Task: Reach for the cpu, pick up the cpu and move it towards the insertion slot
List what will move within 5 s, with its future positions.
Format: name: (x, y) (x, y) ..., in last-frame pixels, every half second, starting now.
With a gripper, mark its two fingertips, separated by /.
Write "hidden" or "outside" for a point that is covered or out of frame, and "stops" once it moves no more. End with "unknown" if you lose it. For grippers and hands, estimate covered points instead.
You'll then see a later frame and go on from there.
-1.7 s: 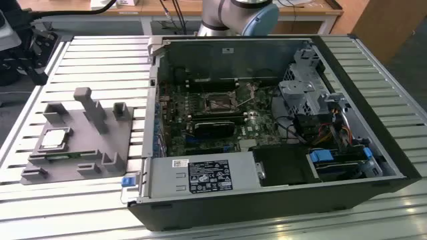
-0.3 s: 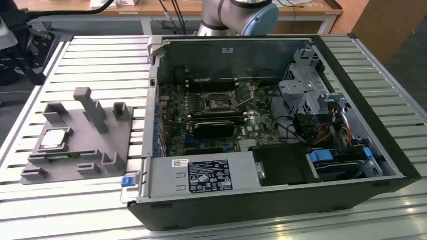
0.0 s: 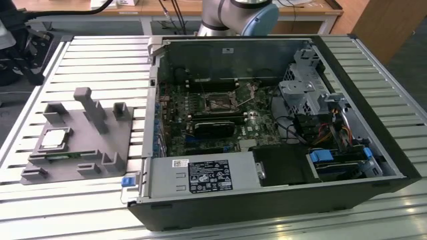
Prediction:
black two-finger gripper: (5, 83)/(39, 84) (2, 84)/(36, 84) (0, 84)/(33, 84) (0, 85)/(29, 85) (0, 85)/(26, 85) (0, 86)/(24, 86) (0, 88)/(21, 86) (0, 90)/(21, 88) (0, 92)/(21, 90) (0, 94)/(21, 92) (0, 97)/(26, 94)

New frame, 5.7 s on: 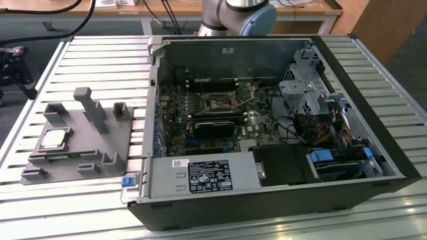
black two-finger gripper: (0, 101)/(33, 98) (2, 104)/(35, 101) (3, 107)/(37, 105) (5, 111)/(41, 108) (7, 114)/(44, 111) (9, 116)/(46, 113) (12, 119)/(48, 116) (14, 122)/(50, 119) (17, 124)/(52, 121) (18, 126)/(54, 124) (20, 128)/(55, 126)

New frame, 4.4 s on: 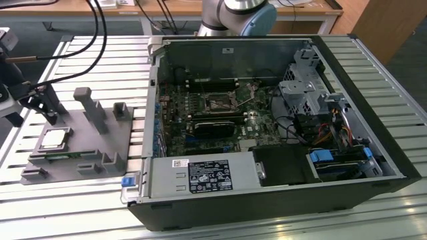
black two-finger gripper: (18, 126)/(53, 123) (20, 127)/(55, 125) (22, 129)/(56, 127) (23, 131)/(57, 129) (26, 133)/(59, 131) (28, 135)/(61, 133) (30, 137)/(63, 135) (32, 139)/(65, 136) (34, 140)/(66, 138) (35, 141)/(67, 139) (37, 141)/(66, 139)

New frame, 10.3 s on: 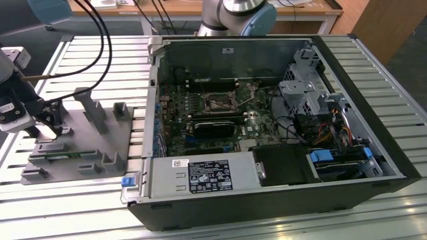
silver square CPU chip: (46, 132) (45, 131) (45, 131) (44, 130) (43, 129) (42, 128) (41, 127) (41, 127) (36, 122) (31, 117) (27, 113)
black two-finger gripper: (35, 136)/(59, 134) (34, 135)/(58, 133) (33, 135)/(58, 133) (32, 134)/(57, 132) (32, 134)/(56, 131) (31, 132)/(56, 130) (30, 131)/(55, 129) (29, 131)/(54, 129) (25, 127)/(50, 125) (19, 122)/(46, 119) (14, 117)/(41, 115)

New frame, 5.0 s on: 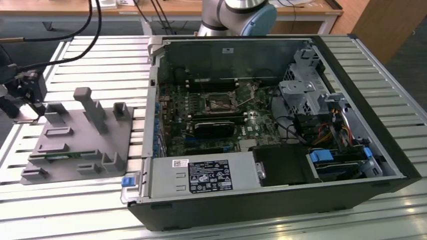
silver square CPU chip: (27, 113) (21, 108) (16, 102) (10, 96) hidden hidden hidden hidden hidden (0, 63) (2, 60)
black two-finger gripper: (14, 117)/(41, 115) (8, 112)/(37, 109) (3, 106)/(32, 103) (1, 100)/(26, 97) outside outside outside outside outside (0, 63)/(8, 61) (0, 62)/(15, 60)

